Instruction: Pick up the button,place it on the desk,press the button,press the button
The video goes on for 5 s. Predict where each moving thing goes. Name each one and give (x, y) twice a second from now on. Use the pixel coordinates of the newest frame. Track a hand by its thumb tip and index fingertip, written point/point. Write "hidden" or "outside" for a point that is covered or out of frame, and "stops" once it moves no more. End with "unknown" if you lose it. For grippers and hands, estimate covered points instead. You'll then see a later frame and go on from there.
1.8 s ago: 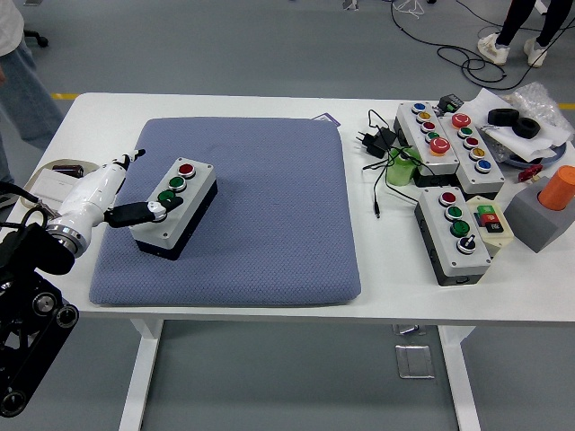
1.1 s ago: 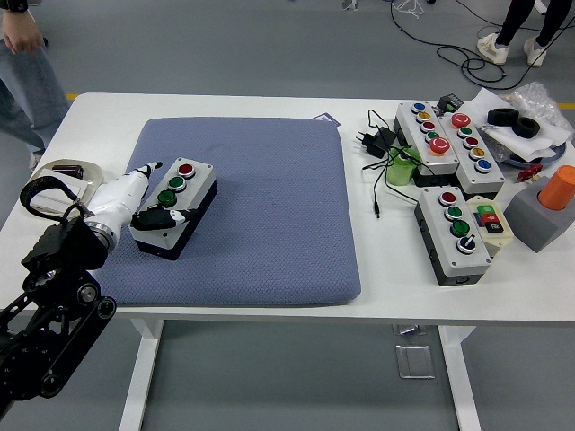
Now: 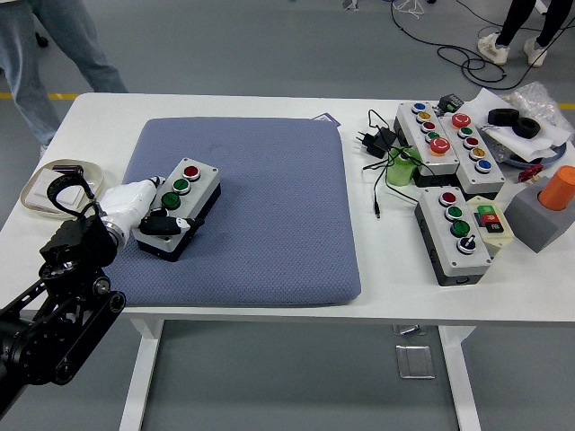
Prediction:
grey button box with red and green buttons: (177, 209) (185, 212) (226, 223) (251, 233) (258, 235) (251, 240) (252, 240) (251, 225) stops
white and black robot hand: (202, 222)/(164, 180) (204, 218)/(171, 185) (235, 232)/(218, 191) (256, 245)/(250, 200) (261, 250)/(263, 202) (253, 253)/(256, 207) (251, 250)/(260, 206) (233, 235)/(254, 201) (225, 224)/(254, 198) (221, 196)/(251, 167) (228, 207)/(249, 178)
human hand on the left: outside (61, 4)/(56, 9) (86, 9)/(82, 17) (139, 29)/(135, 37) (148, 38)/(146, 48) (167, 23)/(164, 30) (198, 18)/(195, 27) (180, 13)/(180, 22) (130, 13)/(132, 21) (137, 7)/(132, 14) (84, 8)/(81, 17)
human hand on the right: outside outside outside outside outside (291, 7)/(296, 10) (282, 9)/(286, 12) (281, 13)/(285, 18) (206, 6)/(209, 10) outside outside

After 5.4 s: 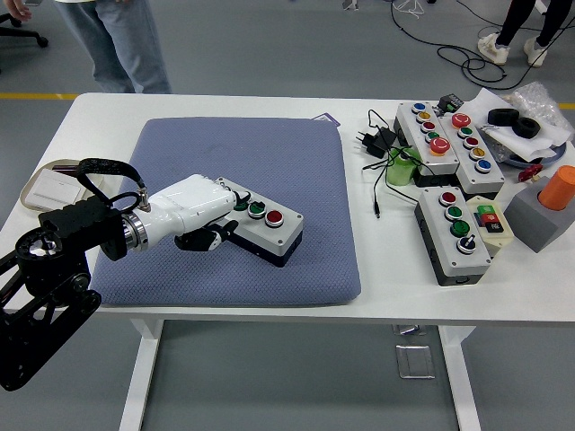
white and black robot hand: (236, 224)/(249, 196) (234, 227)/(252, 199) (231, 230)/(255, 205) (234, 227)/(261, 203) (243, 229)/(271, 206) (241, 241)/(272, 216) (240, 247)/(273, 219) (244, 239)/(274, 214) (222, 170)/(240, 131) (152, 95)/(144, 49) (67, 106)/(64, 79)
human hand on the left: (28, 11)/(28, 21) (43, 17)/(44, 28) (79, 28)/(77, 39) (82, 31)/(79, 41) (64, 27)/(63, 37) (27, 22)/(26, 31) (4, 20)/(1, 27) outside outside outside outside
human hand on the right: outside (152, 7)/(158, 10) (182, 13)/(188, 17) (188, 15)/(194, 20) (177, 18)/(184, 23) (166, 15)/(173, 19) outside outside outside outside outside

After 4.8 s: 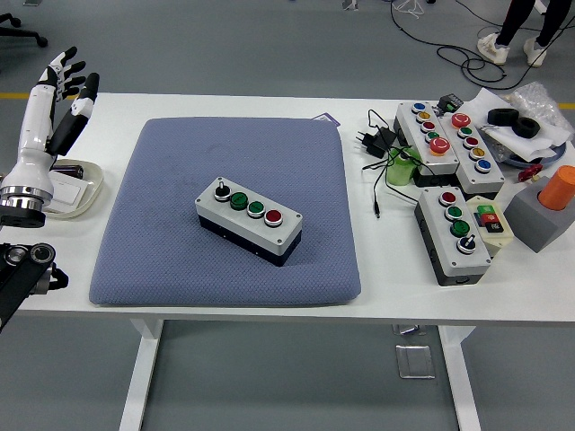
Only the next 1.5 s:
white and black robot hand: (94, 75)/(75, 49) (43, 140)/(58, 115) (57, 158)/(77, 138) (65, 164)/(85, 145)

